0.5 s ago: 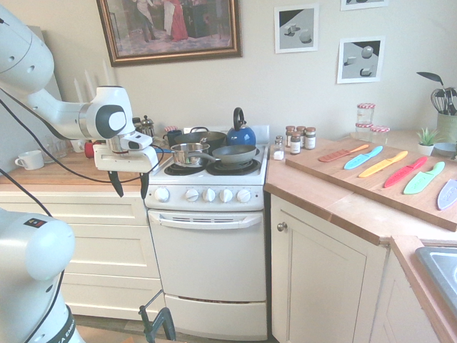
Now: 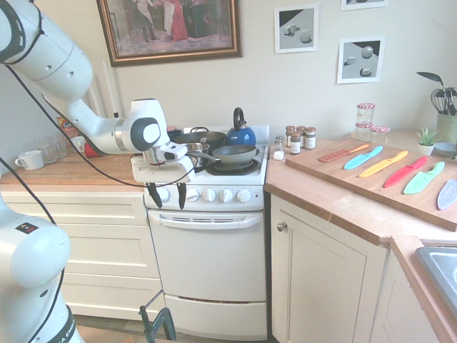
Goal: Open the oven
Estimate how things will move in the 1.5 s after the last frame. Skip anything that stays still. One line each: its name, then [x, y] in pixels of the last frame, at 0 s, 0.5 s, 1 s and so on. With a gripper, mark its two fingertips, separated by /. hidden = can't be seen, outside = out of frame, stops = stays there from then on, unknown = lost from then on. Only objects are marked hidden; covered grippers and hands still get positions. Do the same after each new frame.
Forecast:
robot gripper: [161, 208]/[182, 209] [178, 212]/[198, 214] [185, 217]/[204, 218] [188, 221]/[206, 222]

